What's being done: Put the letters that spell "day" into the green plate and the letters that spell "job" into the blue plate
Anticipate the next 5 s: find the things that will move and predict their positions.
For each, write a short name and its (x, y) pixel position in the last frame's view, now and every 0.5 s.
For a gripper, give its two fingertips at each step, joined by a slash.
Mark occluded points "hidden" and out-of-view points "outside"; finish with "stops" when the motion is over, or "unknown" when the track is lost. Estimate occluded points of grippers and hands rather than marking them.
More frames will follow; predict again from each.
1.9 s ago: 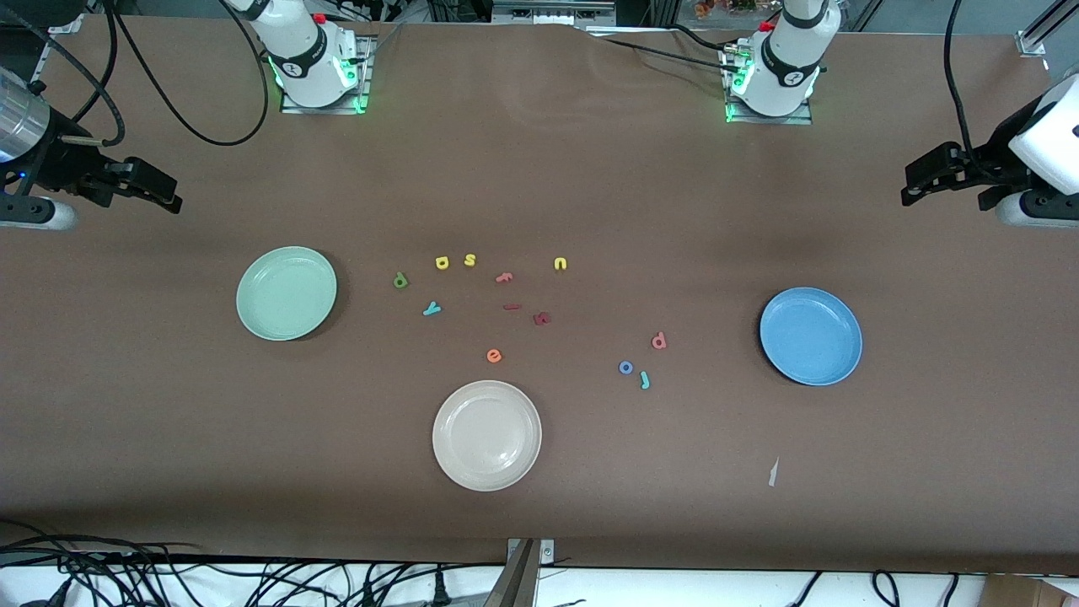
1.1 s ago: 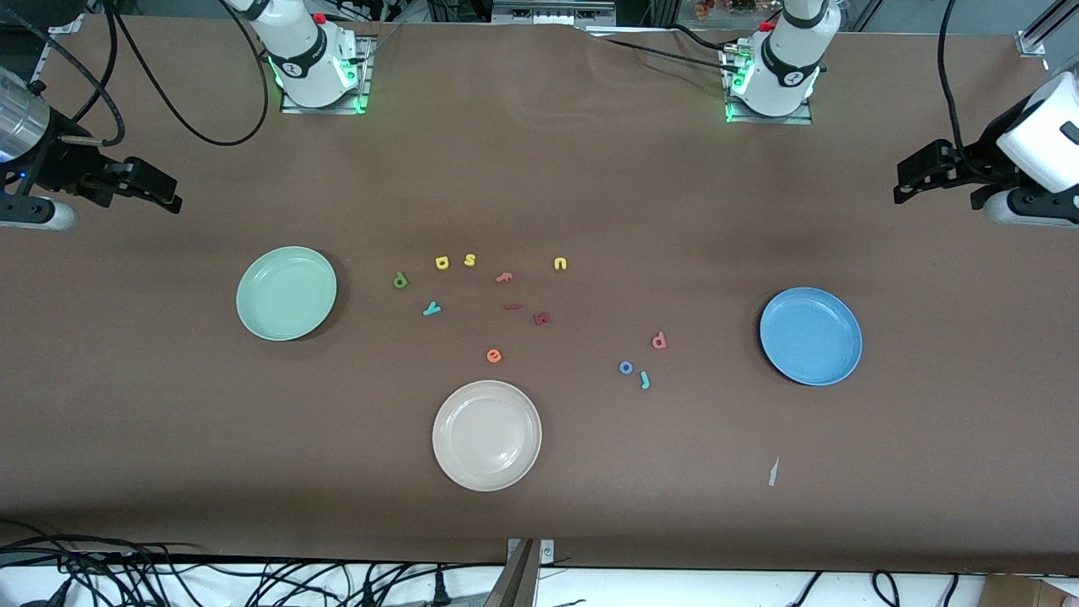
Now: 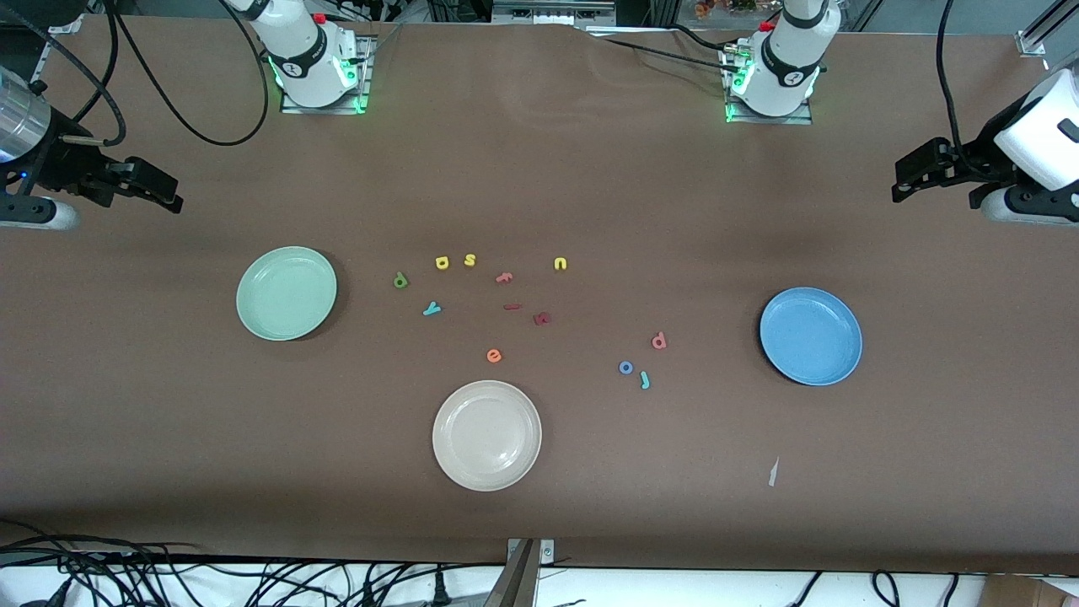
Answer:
robot's left gripper: (896, 194)/(967, 200) (891, 193)/(963, 200) (888, 193)/(959, 200) (881, 191)/(952, 200) (876, 190)/(947, 199) (876, 190)/(947, 199) (876, 190)/(947, 199) (877, 190)/(948, 199) (873, 191)/(944, 200) (856, 191)/(927, 202) (799, 203)/(866, 218)
robot's right gripper: (114, 202)/(177, 207) (114, 202)/(177, 207) (114, 202)/(178, 207) (116, 202)/(180, 207) (116, 202)/(180, 207) (117, 202)/(180, 207) (165, 224)/(223, 231) (257, 239)/(312, 251) (330, 261)/(372, 290) (368, 265)/(399, 296) (395, 268)/(417, 301)

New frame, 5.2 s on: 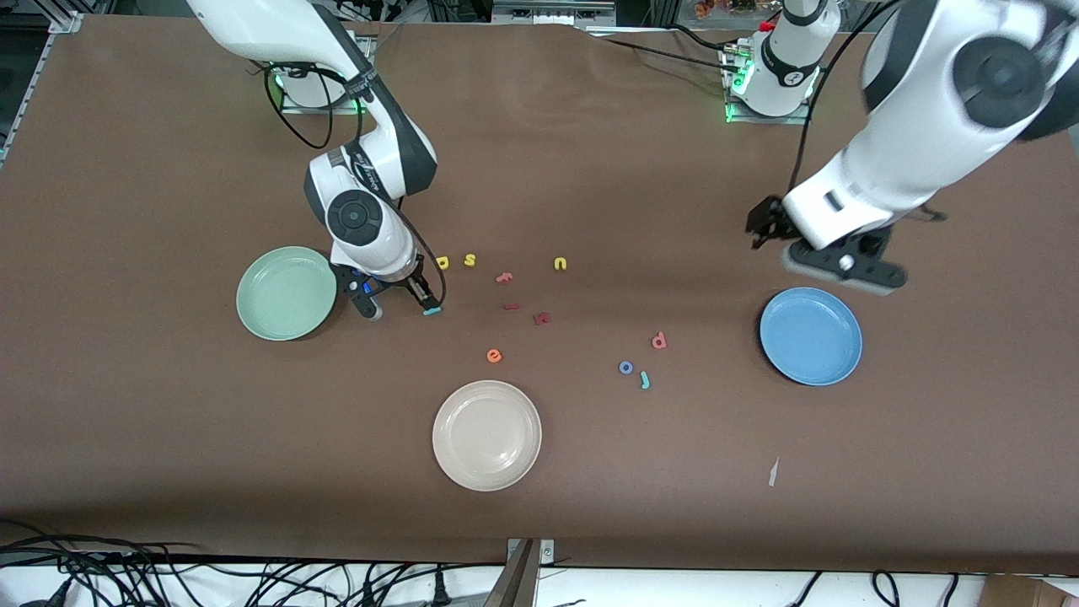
robot's left gripper: (756, 244)/(817, 260) (692, 288)/(742, 300) (656, 293)/(701, 307) (654, 313)/(698, 323) (632, 334)/(674, 337) (632, 337)/(671, 339) (639, 339)/(666, 340) (645, 340)/(659, 341) (685, 348)/(699, 347) (781, 330)/(795, 332) (760, 323)/(793, 331)
robot's right gripper: (406, 268)/(428, 299) (416, 281)/(436, 309) (424, 289)/(441, 314) (427, 296)/(441, 315) (427, 303)/(434, 312) (343, 292)/(351, 302) (278, 280)/(286, 287) (269, 268)/(299, 297) (332, 263)/(366, 292) (373, 274)/(399, 300) (390, 275)/(412, 295)

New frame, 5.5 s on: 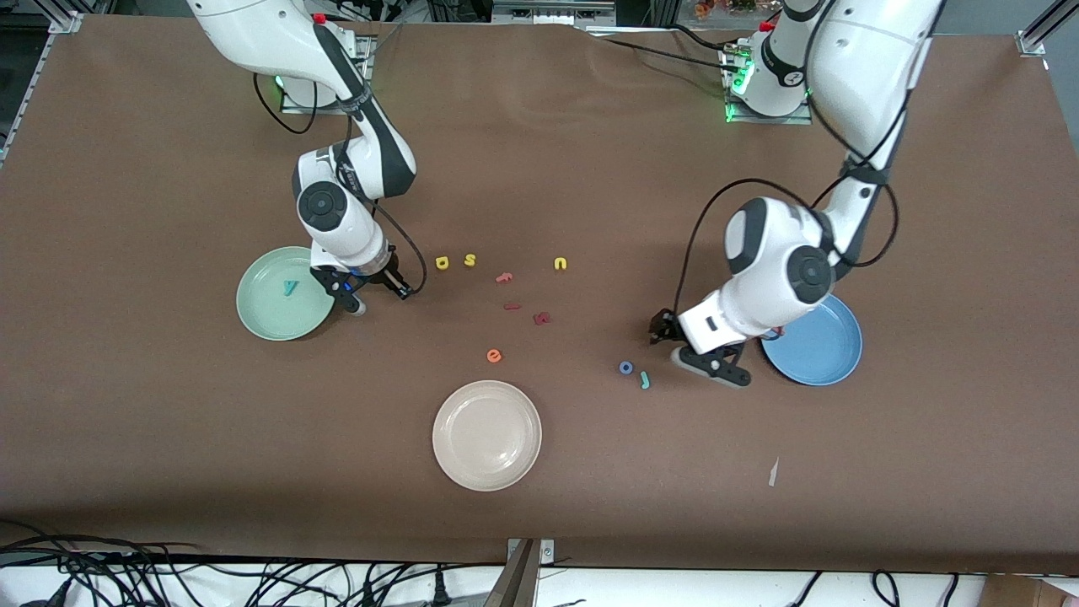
yellow letter a: (442, 261) (442, 261) (442, 261) (442, 261) (442, 261) hidden hidden hidden (320, 275) stops
robot's left gripper: (652, 340)/(685, 354) (647, 383)/(680, 391) (620, 376)/(653, 382) (632, 380)/(654, 383) (632, 378)/(653, 382) (636, 380)/(650, 382) (637, 380)/(649, 382) (642, 382)/(648, 383) (738, 376)/(745, 378) (803, 340)/(810, 343) (763, 335)/(788, 347)
robot's right gripper: (394, 284)/(402, 293) (311, 276)/(321, 284) (301, 265)/(329, 286) (381, 250)/(409, 280) (427, 250)/(450, 279) (437, 255)/(450, 271) (425, 269)/(433, 279) (339, 276)/(350, 284) (277, 272)/(303, 285) (267, 278)/(308, 296) (191, 257)/(244, 261)

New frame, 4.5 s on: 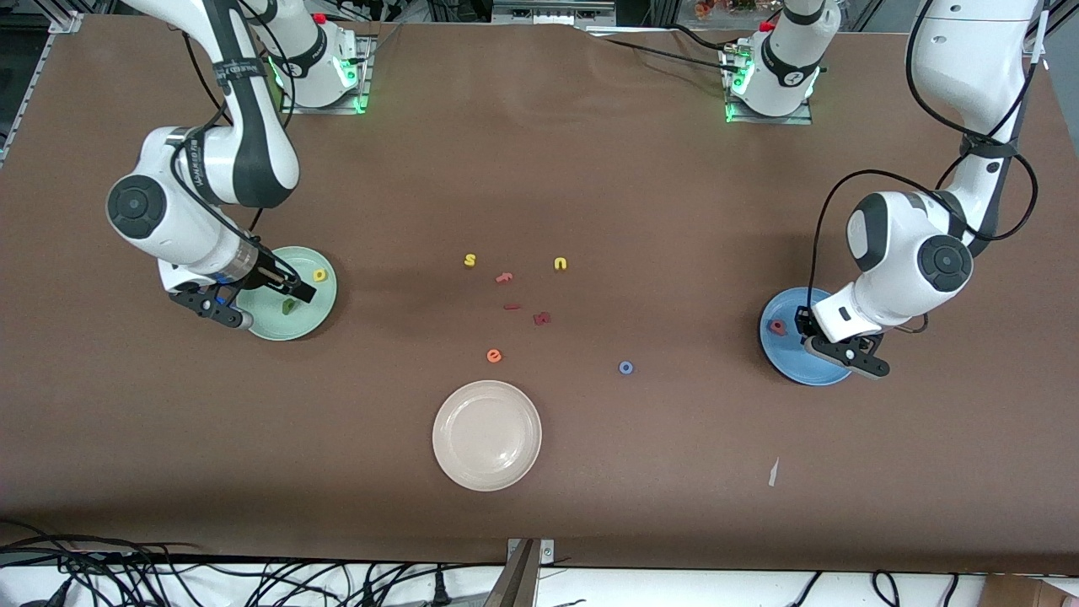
blue letter o: (625, 366) (625, 366) hidden hidden hidden hidden hidden hidden hidden hidden (803, 322)
robot's left gripper: (803, 341)/(810, 344) (764, 335)/(788, 347) (676, 336)/(701, 345) (626, 343)/(645, 348) (615, 346)/(633, 350) (617, 363)/(636, 367) (615, 364)/(635, 368) (619, 365)/(632, 368) (674, 386)/(688, 388) (802, 332)/(815, 335) (801, 307)/(837, 316)
robot's right gripper: (267, 278)/(308, 296) (192, 258)/(245, 261) (139, 262)/(199, 260) (72, 252)/(141, 247) (64, 209)/(131, 205) (69, 213)/(136, 209) stops

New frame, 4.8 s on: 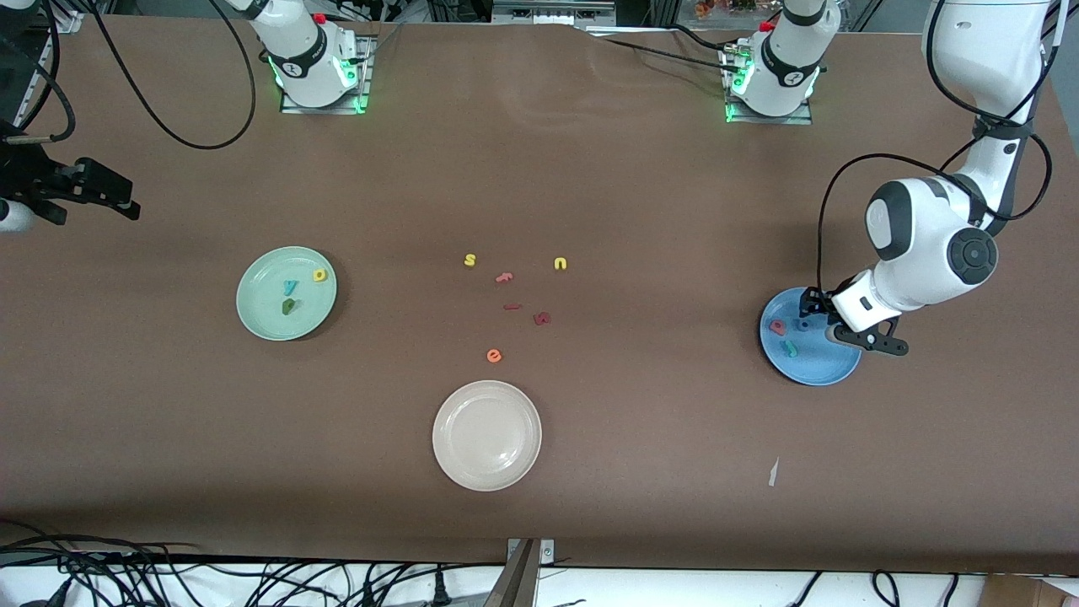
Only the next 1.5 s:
robot's left gripper: (802, 313)/(826, 319) (830, 292)/(877, 302) (864, 219)/(920, 237) (920, 152)/(991, 168)

